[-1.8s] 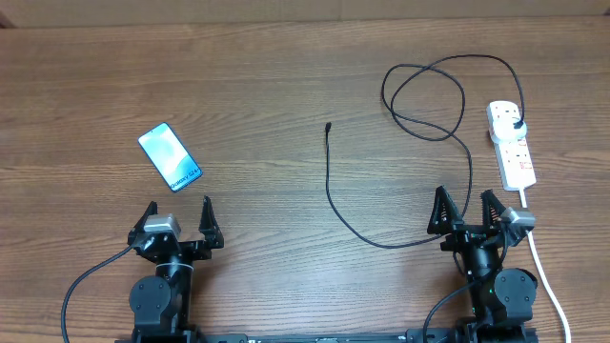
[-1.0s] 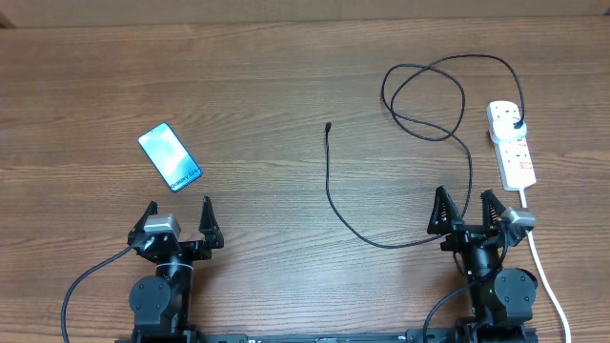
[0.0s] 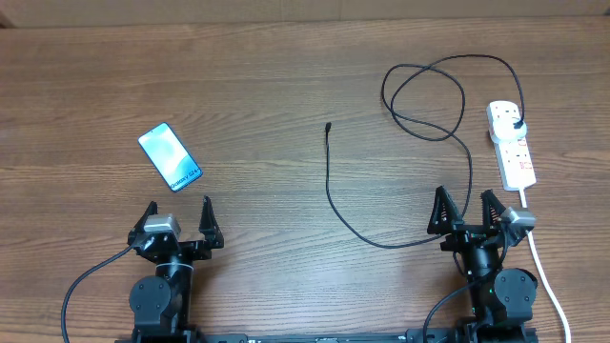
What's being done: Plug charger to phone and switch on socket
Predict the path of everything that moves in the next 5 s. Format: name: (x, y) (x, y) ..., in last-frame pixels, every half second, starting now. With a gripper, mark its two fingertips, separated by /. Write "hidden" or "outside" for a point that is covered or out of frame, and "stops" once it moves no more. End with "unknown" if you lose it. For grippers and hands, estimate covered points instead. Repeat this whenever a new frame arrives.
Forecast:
robot's left gripper: (156, 204)/(206, 199) (156, 204)/(206, 198) (156, 204)/(206, 199) (156, 204)/(206, 199) (156, 204)/(206, 199) (156, 204)/(206, 199) (156, 204)/(206, 198) (156, 204)/(206, 198) (155, 204)/(205, 198) (160, 199)/(210, 197) (156, 163)/(210, 164)

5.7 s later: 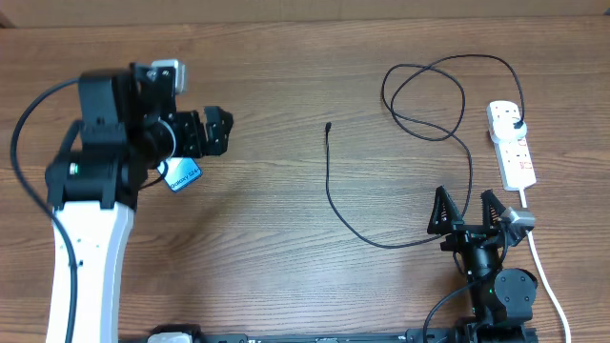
blue-screen smartphone: (170, 156) (170, 156) (170, 156) (170, 156) (170, 156) (170, 156) (170, 156) (170, 156) (170, 156) (175, 159) (192, 148)
robot's left gripper: (183, 119)/(232, 117) (218, 121)/(255, 114) (181, 130)/(222, 108) (162, 163)/(202, 141) (159, 167)/(196, 145) (155, 169)/(191, 146) (154, 171)/(189, 148) (156, 170)/(187, 148) (158, 169)/(184, 149) (162, 171)/(188, 152) (178, 154)/(202, 133)

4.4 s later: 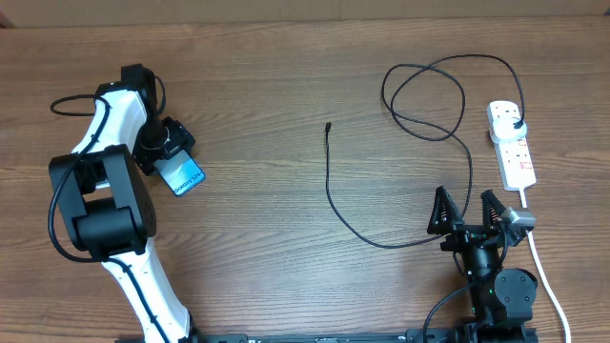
blue-screen smartphone: (173, 161) (190, 149) (222, 142) (251, 140) (262, 147) (262, 152) (267, 149) (272, 146) (276, 140) (278, 134) (278, 133)
robot's left gripper: (161, 172)/(187, 153) (174, 155)/(198, 134) (217, 147)/(239, 126) (248, 143)/(267, 118) (256, 157)/(273, 130) (255, 162)/(273, 134) (262, 162)/(277, 131) (269, 159)/(279, 125) (273, 154)/(281, 119) stops

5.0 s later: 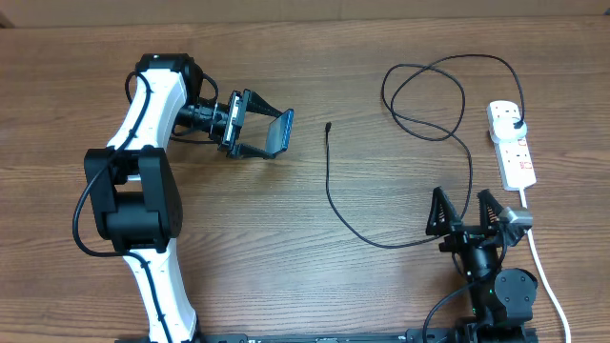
blue-screen smartphone: (278, 133) (278, 133) (278, 133) (278, 133) (278, 132) (278, 132) (278, 132) (278, 132) (274, 137) (264, 143) (257, 146)
robot's left gripper: (275, 151)/(282, 116) (275, 151)/(282, 116) (275, 151)/(282, 116) (275, 151)/(282, 116) (275, 150)/(282, 116) (275, 150)/(282, 116) (276, 150)/(282, 115) (276, 150)/(282, 115) (271, 152)/(279, 118) (259, 159)/(269, 127) (253, 161)/(263, 131)
robot's right gripper: (439, 190)/(481, 192) (425, 195)/(465, 191) (431, 189)/(469, 185) (433, 161)/(469, 163) (430, 140)/(465, 153) (436, 124)/(472, 137) (434, 119)/(466, 136) (435, 99)/(469, 116) (425, 102)/(457, 120) (383, 99)/(415, 112) (342, 105)/(368, 120)

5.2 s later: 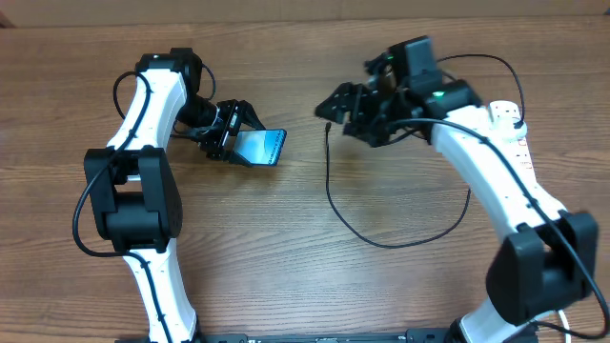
blue-screen smartphone: (255, 147) (254, 147) (253, 147) (252, 147) (252, 147) (252, 146) (253, 145) (254, 145) (267, 134) (298, 113) (332, 93)
robot's left gripper: (252, 161)/(262, 131) (250, 161)/(261, 131) (250, 161)/(260, 131) (250, 161)/(260, 131) (250, 161)/(260, 131) (251, 161)/(260, 131) (251, 161)/(260, 131) (250, 165)/(262, 127) (252, 163)/(264, 122) (265, 131)/(280, 92) (278, 112)/(285, 78)
robot's right gripper: (318, 114)/(343, 129) (287, 130)/(305, 141) (268, 142)/(285, 151) (264, 144)/(275, 150) (265, 140)/(274, 146) (267, 142)/(272, 145) (268, 143)/(269, 143) (267, 141)/(268, 141) (285, 130)/(285, 130) (318, 108)/(318, 108) (355, 93)/(355, 93)

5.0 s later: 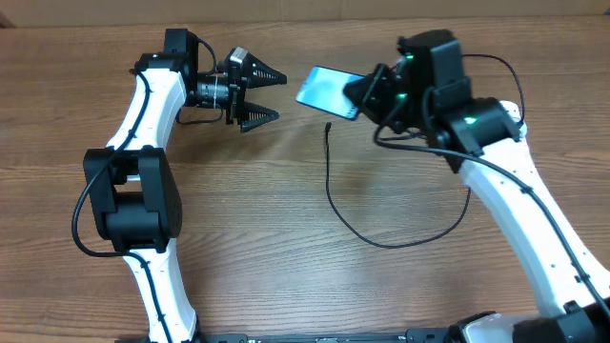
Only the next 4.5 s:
blue-screen smartphone: (332, 93) (338, 72) (332, 54) (317, 47) (309, 46) (299, 49) (294, 47) (292, 44) (288, 46) (271, 51)
robot's left gripper: (278, 112)/(285, 78) (277, 95)/(287, 66) (274, 70)/(285, 38) (286, 60)/(295, 27) (288, 56)/(293, 31) (289, 48)/(291, 38) (290, 34)/(291, 29) (290, 30)/(290, 28) (290, 29)/(290, 28) (264, 31)/(265, 31)
robot's right gripper: (355, 93)/(355, 93) (363, 76)/(363, 76) (353, 61)/(353, 62) (326, 60)/(326, 60) (326, 55)/(326, 55) (315, 61)/(315, 61) (310, 57)/(310, 57) (309, 52)/(309, 59) (309, 52)/(312, 79) (308, 68)/(335, 100)

